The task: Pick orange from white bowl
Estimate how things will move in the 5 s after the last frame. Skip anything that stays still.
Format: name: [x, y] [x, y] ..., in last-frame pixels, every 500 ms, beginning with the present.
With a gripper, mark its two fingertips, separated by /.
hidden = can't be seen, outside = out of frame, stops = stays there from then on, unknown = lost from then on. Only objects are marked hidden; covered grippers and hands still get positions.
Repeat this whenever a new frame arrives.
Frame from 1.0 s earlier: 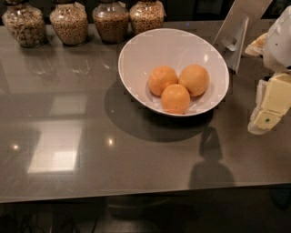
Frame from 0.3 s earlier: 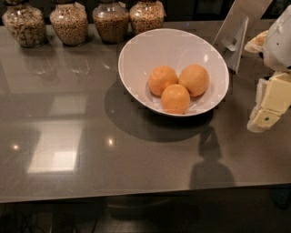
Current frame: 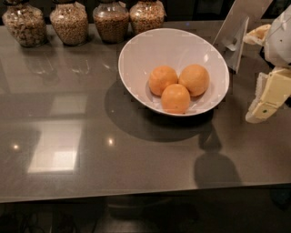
robot gripper: [244, 40]/[249, 120] [226, 29]/[238, 105] [211, 25]/[227, 95] [197, 28]/[218, 91] [188, 40]/[205, 89] [183, 52]/[195, 91] [181, 58]/[194, 97] [180, 62]/[194, 100] [179, 66]/[192, 101] [179, 68]/[192, 100] [180, 70]/[191, 99]

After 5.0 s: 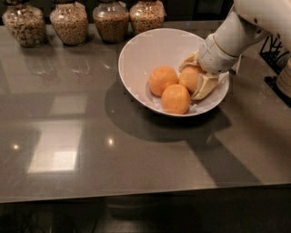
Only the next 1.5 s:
orange: [193, 80] [199, 79] [209, 76] [216, 73]
robot gripper: [180, 70]/[191, 99] [185, 69]/[199, 98] [194, 65]/[208, 96] [201, 61]/[214, 93]

